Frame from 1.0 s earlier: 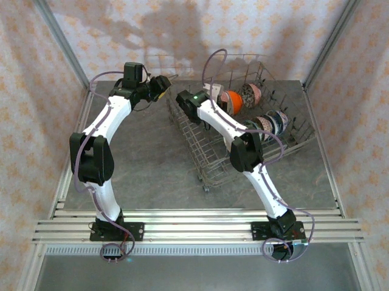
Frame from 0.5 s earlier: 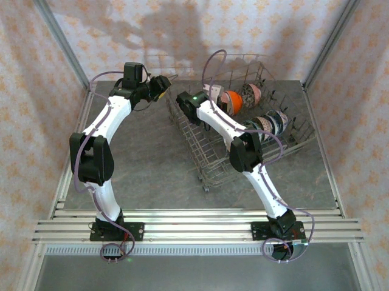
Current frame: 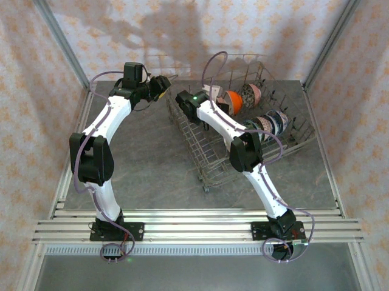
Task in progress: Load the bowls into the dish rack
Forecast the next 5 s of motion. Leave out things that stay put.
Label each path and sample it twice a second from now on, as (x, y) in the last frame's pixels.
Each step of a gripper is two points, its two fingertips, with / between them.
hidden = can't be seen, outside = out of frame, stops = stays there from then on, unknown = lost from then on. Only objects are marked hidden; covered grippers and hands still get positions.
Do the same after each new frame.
wire dish rack: (237, 123) (237, 123) (237, 124) (237, 124) (237, 124) (237, 124) (229, 121) (220, 116) (210, 112) (208, 111) (205, 110)
pink bowl with speckled interior: (215, 110) hidden hidden (215, 110) (215, 110) (215, 110) (210, 105) (204, 100) (199, 95) stops
orange bowl: (233, 102) (233, 102) hidden (233, 102) (233, 102) (233, 102) (228, 100) (222, 97) (216, 94) (215, 94) (213, 94)
pink bowl with dark floral interior: (250, 95) (250, 95) (250, 95) hidden hidden hidden hidden hidden (239, 93) (238, 93) (236, 93)
cream bowl: (235, 141) (235, 141) (235, 141) (235, 141) (235, 141) (235, 141) (225, 137) (213, 132) (201, 127) (199, 127) (196, 127)
green leaf-patterned bowl: (251, 134) (251, 134) (251, 134) (251, 134) (251, 134) (251, 134) (242, 132) (230, 130) (219, 127) (216, 127) (214, 127)
brown lattice-patterned bowl: (263, 129) (263, 129) hidden hidden (263, 129) (263, 129) (254, 128) (242, 127) (231, 126) (229, 126) (226, 126)
blue and white bowl: (270, 125) (270, 125) (270, 125) hidden hidden hidden hidden hidden (241, 127) (239, 127) (236, 127)
blue and orange patterned bowl: (278, 121) (278, 121) (278, 121) (278, 121) hidden hidden hidden hidden (252, 125) (249, 125) (247, 125)
robot's left gripper: (165, 91)/(170, 85) (165, 91)/(170, 85) (158, 97)/(170, 87) (156, 94)/(172, 84) (180, 124)/(194, 120) (189, 123)/(191, 123) (181, 115)/(181, 115) (157, 100)/(157, 100) (138, 86)/(154, 82) (108, 101)/(128, 92) (98, 134)/(119, 126)
robot's right gripper: (221, 106)/(227, 107) (216, 100)/(230, 101) (221, 89)/(237, 91) (236, 84)/(255, 84) (251, 96)/(271, 97) (252, 99)/(272, 100) (262, 91)/(283, 93) (288, 92)/(308, 97) (286, 121)/(304, 124) (271, 132)/(289, 135) (289, 133)/(310, 140)

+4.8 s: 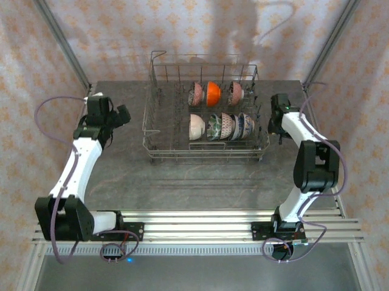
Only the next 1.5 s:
robot's left gripper: (100, 121)/(122, 112) (106, 147)/(128, 142) (111, 140)/(132, 136) (111, 137)/(133, 133)
robot's right gripper: (278, 131)/(299, 136) (279, 139)/(299, 148) (270, 134)/(290, 140) (268, 135)/(289, 141)

